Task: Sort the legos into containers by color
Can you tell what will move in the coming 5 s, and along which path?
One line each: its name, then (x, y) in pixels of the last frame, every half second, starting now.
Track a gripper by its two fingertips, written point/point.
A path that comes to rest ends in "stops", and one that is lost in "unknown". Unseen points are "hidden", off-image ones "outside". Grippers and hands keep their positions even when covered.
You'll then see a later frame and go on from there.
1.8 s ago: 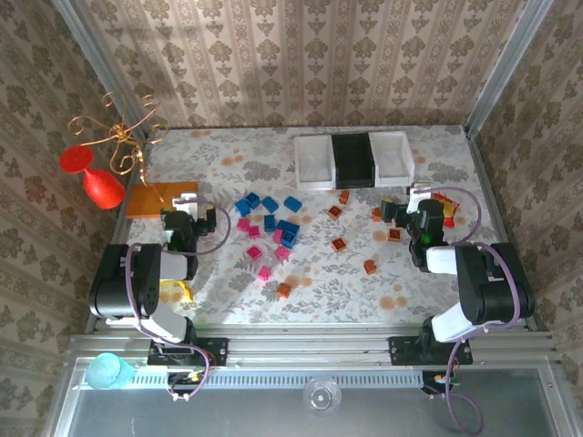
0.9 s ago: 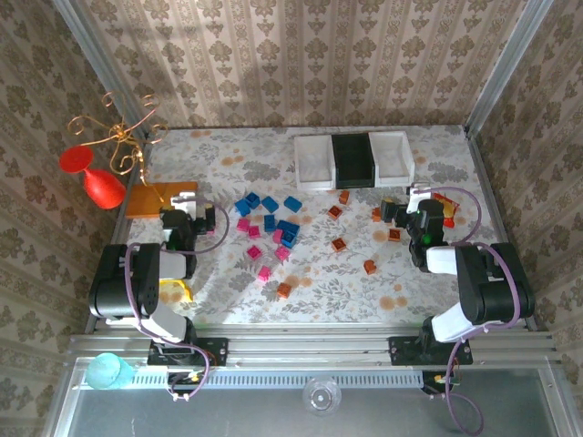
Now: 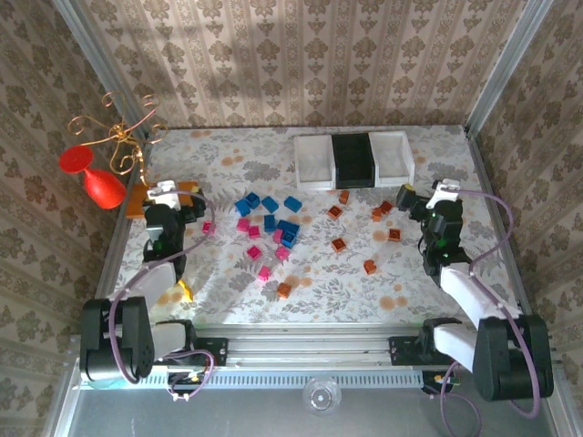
white and black three-bin container: (353, 160) (353, 160) (340, 161) (332, 162) stops
pink lego brick: (209, 228) (209, 228) (209, 228) hidden (209, 228) (214, 229) (219, 229) hidden (297, 157) (298, 152) (298, 152)
robot's left gripper: (160, 194)/(194, 189) (215, 188)/(243, 187) (217, 195)/(246, 192) (190, 221)/(218, 211) (200, 220)/(219, 213) (210, 223)/(226, 220) (219, 222)/(229, 221) (256, 162)/(266, 162) (285, 143)/(295, 144) (273, 148)/(292, 150) (227, 214)/(249, 214)
robot's right gripper: (408, 186)/(441, 193) (364, 157)/(392, 162) (353, 167)/(373, 172) (337, 173)/(358, 176) (348, 169)/(372, 171) (352, 174)/(377, 177) (353, 176)/(378, 180) (357, 181)/(382, 186) (363, 194)/(388, 198) (364, 219)/(390, 223) (341, 216)/(366, 216)

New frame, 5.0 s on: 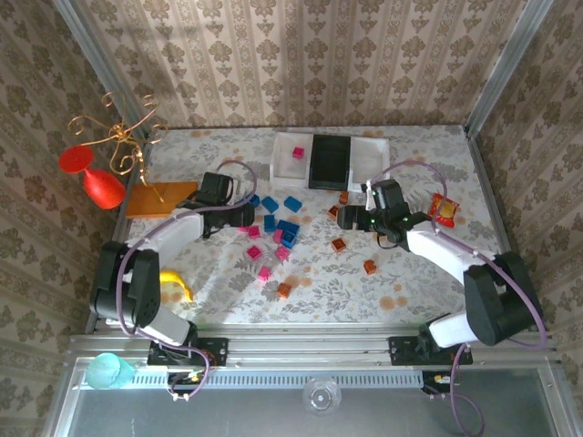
pink lego brick: (243, 224) hidden hidden hidden hidden hidden (300, 164) stops
robot's left gripper: (227, 213)/(249, 214) (235, 216)/(252, 216) (231, 226)/(243, 226) (234, 207)/(243, 208) (276, 155)/(285, 156) (278, 149)/(293, 152) (228, 201)/(249, 202) (225, 209)/(247, 208) (231, 203)/(249, 203) (233, 201)/(246, 201) (265, 177)/(277, 178)
robot's right gripper: (342, 216)/(367, 216) (339, 217)/(364, 217) (339, 218)/(364, 218) (336, 216)/(360, 216) (323, 205)/(346, 202) (326, 209)/(349, 207) (314, 232)/(338, 226) (308, 231)/(333, 226) (310, 232)/(335, 227) (310, 232)/(336, 227) (326, 224)/(354, 221)

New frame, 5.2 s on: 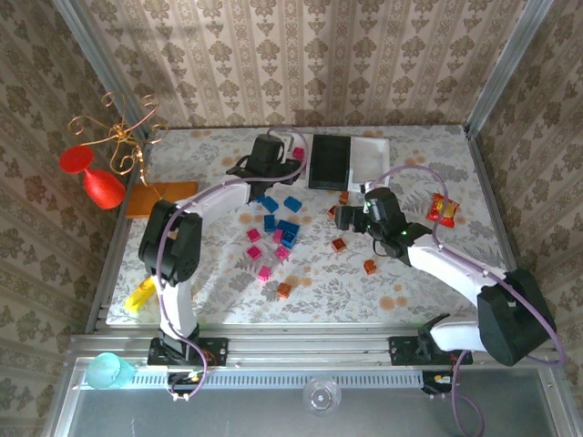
orange lego brick: (334, 212) (334, 212) (334, 212) (334, 212) hidden hidden hidden hidden (376, 158) stops
robot's left gripper: (283, 164)/(296, 166) (327, 147)/(340, 151) (304, 152)/(324, 160) (252, 196)/(274, 201) (244, 198)/(267, 203) (242, 200)/(265, 204) (262, 202)/(283, 207) (262, 200)/(286, 206) (311, 215)/(331, 227) (312, 219)/(332, 231) (302, 214)/(323, 227)
robot's right gripper: (341, 212)/(370, 211) (357, 213)/(386, 214) (350, 225)/(379, 225) (327, 219)/(348, 215) (321, 218)/(337, 212) (320, 217)/(328, 213) (360, 153)/(369, 155) (366, 167)/(387, 171) (369, 213)/(391, 216) (371, 211)/(385, 213) (368, 204)/(380, 206)

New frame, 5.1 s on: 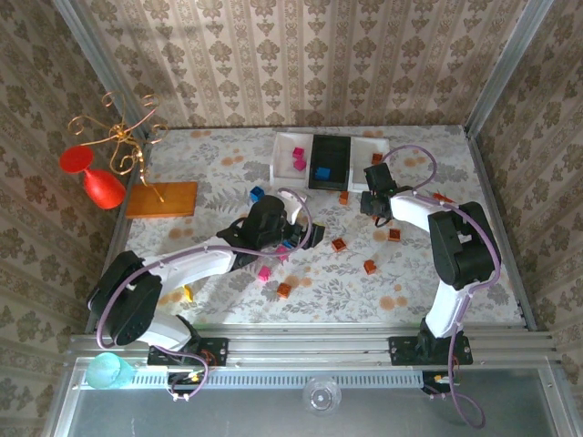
orange lego brick: (375, 214) hidden (370, 214) hidden hidden (363, 158) (363, 158) (363, 158) (363, 158) hidden hidden
robot's left gripper: (300, 213)/(322, 226) (298, 220)/(320, 233) (299, 221)/(320, 234) (304, 222)/(324, 236) (297, 218)/(318, 231) (275, 216)/(296, 222) (275, 215)/(297, 221) (276, 212)/(298, 218) (280, 212)/(300, 218) (283, 214)/(303, 221) (287, 215)/(308, 224)
robot's right gripper: (368, 205)/(381, 206) (365, 210)/(376, 211) (364, 209)/(371, 210) (361, 164)/(368, 165) (359, 159)/(377, 162) (335, 200)/(359, 200) (335, 198)/(351, 199) (342, 203)/(350, 203) (363, 176)/(372, 178) (361, 160)/(374, 164) (372, 193)/(393, 199)

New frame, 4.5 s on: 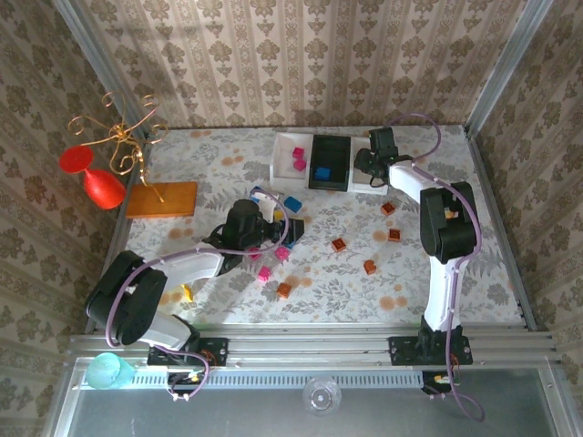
blue lego brick: (257, 194) hidden hidden hidden hidden hidden hidden hidden (337, 156) stops
robot's left gripper: (284, 214)/(304, 221) (287, 215)/(307, 224) (256, 211)/(281, 215) (243, 195)/(265, 196) (249, 191)/(263, 192) (252, 190)/(261, 191) (313, 154)/(322, 158) (315, 147)/(331, 155) (254, 188)/(276, 192) (261, 195)/(281, 197) (259, 196)/(277, 198)
robot's right gripper: (361, 160)/(373, 164) (372, 194)/(393, 200) (332, 221)/(362, 215) (329, 230)/(358, 222) (328, 228)/(357, 221) (336, 227)/(366, 220) (356, 219)/(389, 217) stops

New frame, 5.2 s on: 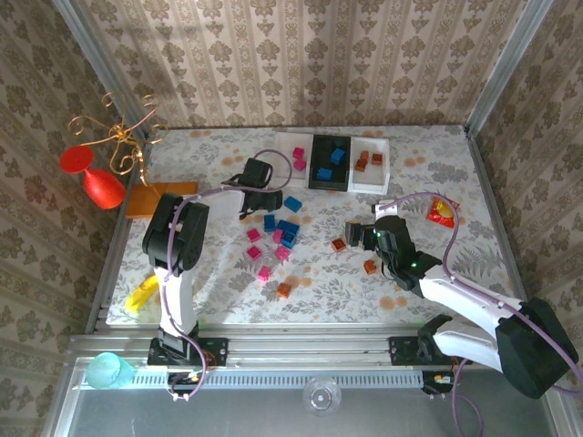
orange lego brick: (338, 244) (338, 244) hidden (338, 244) (338, 244) (338, 244) hidden hidden hidden hidden (374, 168)
robot's left gripper: (259, 198)/(276, 199) (256, 203)/(272, 204) (260, 202)/(270, 203) (284, 188)/(293, 190) (320, 157)/(328, 160) (312, 146)/(331, 153) (254, 198)/(278, 204) (261, 222)/(283, 228) (267, 219)/(288, 227) (269, 219)/(289, 228) (239, 219)/(262, 221)
robot's right gripper: (353, 222)/(385, 220) (353, 223)/(385, 220) (352, 222)/(384, 220) (331, 225)/(359, 217) (348, 215)/(381, 209) (354, 205)/(388, 202) (330, 238)/(356, 232) (331, 244)/(342, 240) (350, 191)/(360, 190) (362, 156)/(380, 159) (303, 241)/(326, 226)

